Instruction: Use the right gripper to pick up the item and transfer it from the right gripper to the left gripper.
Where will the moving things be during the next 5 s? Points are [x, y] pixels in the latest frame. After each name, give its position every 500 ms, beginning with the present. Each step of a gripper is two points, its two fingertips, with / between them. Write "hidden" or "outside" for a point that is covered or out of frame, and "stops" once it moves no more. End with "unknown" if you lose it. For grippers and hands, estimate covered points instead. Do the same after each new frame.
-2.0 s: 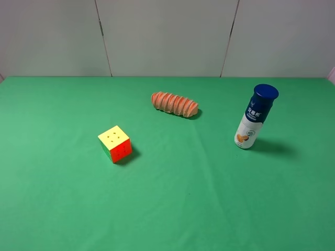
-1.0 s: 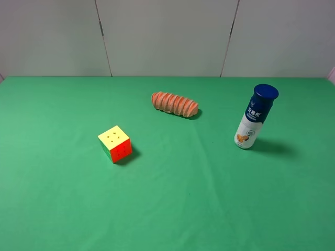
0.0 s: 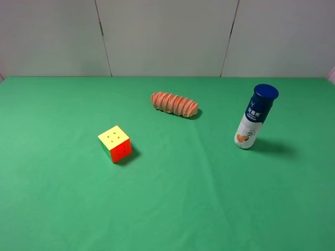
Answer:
blue and white yogurt bottle: [255, 116] [255, 116] [255, 116] [255, 116] [255, 116] [255, 116] [256, 116] [256, 116] [256, 113] [253, 90] [230, 69]
right gripper: outside [284, 98]/[332, 97] [265, 91]/[310, 92] [251, 96]/[292, 96] [244, 106]/[284, 106] [236, 113]/[275, 113] [244, 114]/[272, 114] [248, 115]/[271, 115] [248, 113]/[271, 112] [244, 87]/[265, 90] [225, 63]/[240, 72]

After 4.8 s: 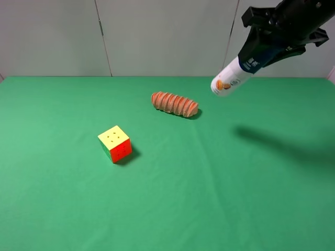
blue and white yogurt bottle: [249, 65] [211, 73] [200, 73] [197, 71] [194, 70] [192, 75] [191, 80] [191, 81] stops
left gripper: outside outside outside outside outside outside [63, 60]/[76, 107] [100, 39]/[100, 86] [133, 46]/[131, 94] [159, 59]/[158, 105] [171, 64]/[172, 108]
right gripper: [240, 60]/[260, 67] [208, 67]/[219, 77] [200, 67]/[208, 77] [197, 65]/[205, 75] [196, 65]/[203, 74] [195, 71]/[202, 78] [194, 76]/[202, 82] [194, 79]/[202, 83] stops

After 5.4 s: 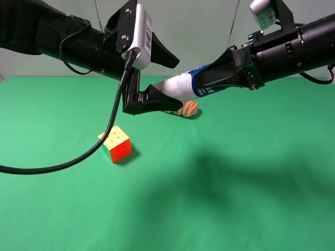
blue and white yogurt bottle: [192, 83] [192, 83] [193, 83] [193, 83] [193, 83] [193, 83] [194, 83] [196, 70] stops
left gripper: [178, 63]/[182, 106] [190, 75]/[194, 114] [189, 75]/[197, 103] [189, 75]/[197, 103] [186, 76]/[194, 103] [186, 76]/[194, 103] [187, 76]/[194, 103] [191, 67]/[201, 92] stops
right gripper: [195, 81]/[203, 85] [195, 81]/[203, 85] [196, 81]/[204, 85] [194, 78]/[205, 84] [195, 61]/[215, 71] [220, 26]/[241, 29] [304, 32]/[327, 31] outside outside outside outside

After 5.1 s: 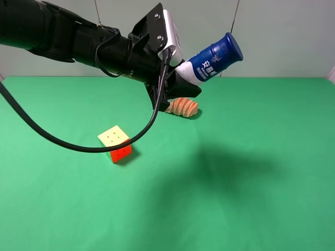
blue and white yogurt bottle: [196, 70] [195, 70] [195, 70] [184, 70] [147, 70] [107, 74] [81, 85] [71, 101] [71, 114] [69, 116] [68, 117]
left gripper: [191, 66]/[200, 91] [190, 66]/[199, 90] [190, 66]/[199, 90] [180, 67]/[190, 89] [143, 71]/[156, 85] [103, 76]/[119, 83] [78, 88]/[95, 91] [68, 103]/[85, 105] [67, 115]/[84, 117] [65, 117]/[83, 119] [65, 118]/[82, 121]

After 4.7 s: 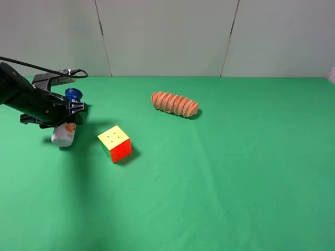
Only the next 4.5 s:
left gripper: [64, 119]/[82, 121] [65, 118]/[82, 120] [48, 118]/[90, 116] [35, 82]/[74, 77] [8, 63]/[29, 56] outside outside outside outside outside

